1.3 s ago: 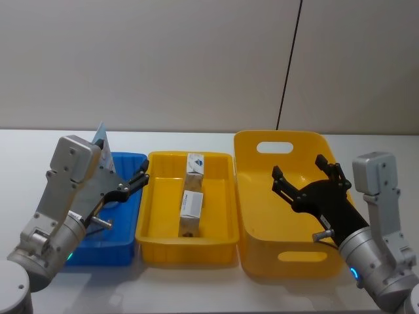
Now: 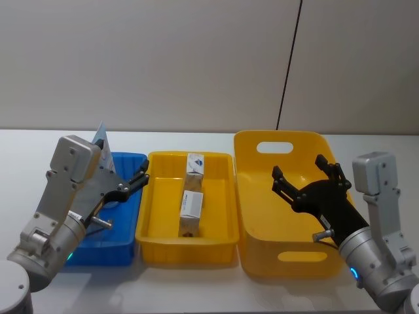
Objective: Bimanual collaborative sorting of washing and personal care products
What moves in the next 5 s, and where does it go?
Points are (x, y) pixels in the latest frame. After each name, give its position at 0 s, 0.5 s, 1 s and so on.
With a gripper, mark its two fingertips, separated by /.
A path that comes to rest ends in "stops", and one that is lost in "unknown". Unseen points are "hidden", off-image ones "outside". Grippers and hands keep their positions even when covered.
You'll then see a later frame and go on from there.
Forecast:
robot's left gripper: (101, 142)/(144, 163) (101, 142)/(144, 163) (101, 142)/(144, 163) (101, 142)/(144, 163) (101, 142)/(144, 163) (88, 141)/(131, 163) (51, 156)/(97, 177) (50, 168)/(97, 186) (46, 177)/(92, 192) (49, 182)/(94, 196) (52, 184)/(95, 197)

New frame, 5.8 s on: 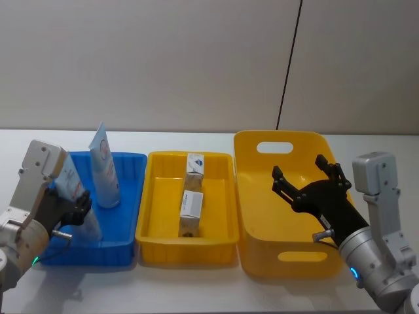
light blue and white tube: (78, 199) (75, 199) (71, 192) (67, 171) (88, 133) (131, 101) (179, 78) (212, 71) (233, 72) (255, 80) (265, 85)
robot's left gripper: (63, 187)/(84, 194) (66, 189)/(79, 193) (65, 185)/(76, 189) (60, 155)/(70, 161) (84, 114)/(93, 122) (131, 83)/(139, 92) (181, 61)/(188, 70) (213, 55)/(219, 65) (235, 57)/(240, 67) (259, 66)/(264, 75) (270, 72)/(274, 80)

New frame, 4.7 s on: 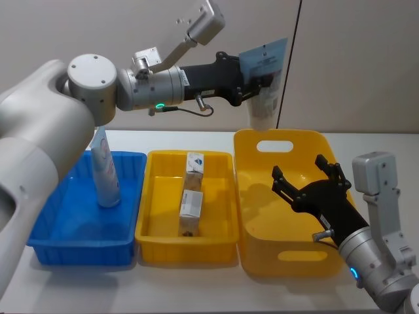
light blue and white tube: (263, 84) (266, 86) (268, 88) (263, 125) (258, 162) (255, 177) stops
robot's left gripper: (266, 69)/(271, 78) (271, 73)/(275, 82) (272, 74)/(276, 83) (270, 67)/(281, 90) (262, 58)/(280, 93) (227, 55)/(251, 88) (194, 62)/(222, 93) (185, 75)/(215, 104) (167, 95)/(200, 122) (146, 113)/(182, 138) (123, 129)/(163, 152)

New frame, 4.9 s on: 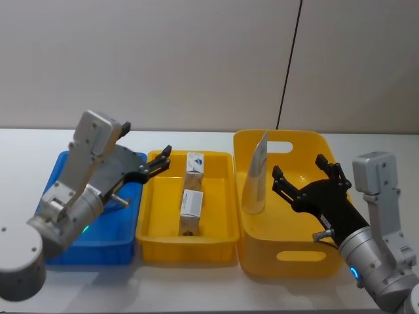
robot's left gripper: (129, 125)/(167, 149) (105, 140)/(147, 161) (101, 142)/(144, 163) stops
robot's right gripper: (276, 169)/(319, 157) (276, 169)/(319, 157) (270, 169)/(312, 157) (247, 173)/(288, 160) (205, 186)/(247, 173) (179, 192)/(222, 180) (179, 197)/(222, 186) (183, 200)/(225, 186) (184, 204)/(224, 188) (184, 205)/(225, 192) (182, 208)/(222, 197)

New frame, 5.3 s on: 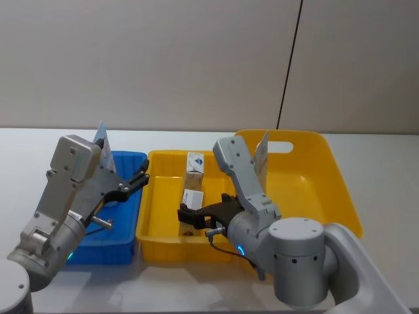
white soap carton: (191, 214) (190, 214) (189, 214) (189, 214) (189, 214) (189, 215) (192, 213) (196, 211) (197, 209) (198, 208) (199, 196)
shallow yellow tray: (188, 207) (188, 206) (189, 206) (189, 206) (190, 207) (190, 207) (193, 206) (198, 204) (199, 203) (200, 202) (201, 199)
yellow basket with handle slots: (295, 203) (295, 204) (295, 205) (295, 205) (295, 206) (295, 206) (298, 206) (301, 205) (302, 204) stops
robot's right gripper: (183, 208)/(223, 196) (181, 205)/(220, 194) (179, 208)/(218, 197) (178, 210)/(217, 200) (179, 212)/(218, 202) (179, 213)/(218, 203) (182, 212)/(215, 204) (191, 211)/(207, 207) (195, 210)/(204, 208) (196, 210)/(204, 208) (199, 197)/(206, 195)

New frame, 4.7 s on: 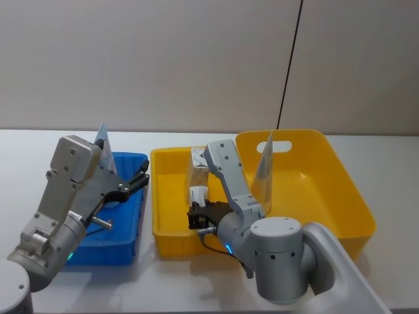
white soap carton: (198, 208) (199, 188) (196, 170) (201, 150) (226, 134) (255, 118) (288, 118) (322, 129) (332, 153) (324, 167) (311, 198)
robot's right gripper: (197, 207)/(205, 205) (198, 186)/(205, 184) (193, 167)/(200, 165) (199, 146)/(205, 144) (222, 123)/(228, 121) (255, 107)/(262, 105) (300, 105)/(306, 103) (335, 119)/(342, 117) (343, 145)/(350, 144) (333, 160)/(340, 159) (318, 165)/(325, 163)

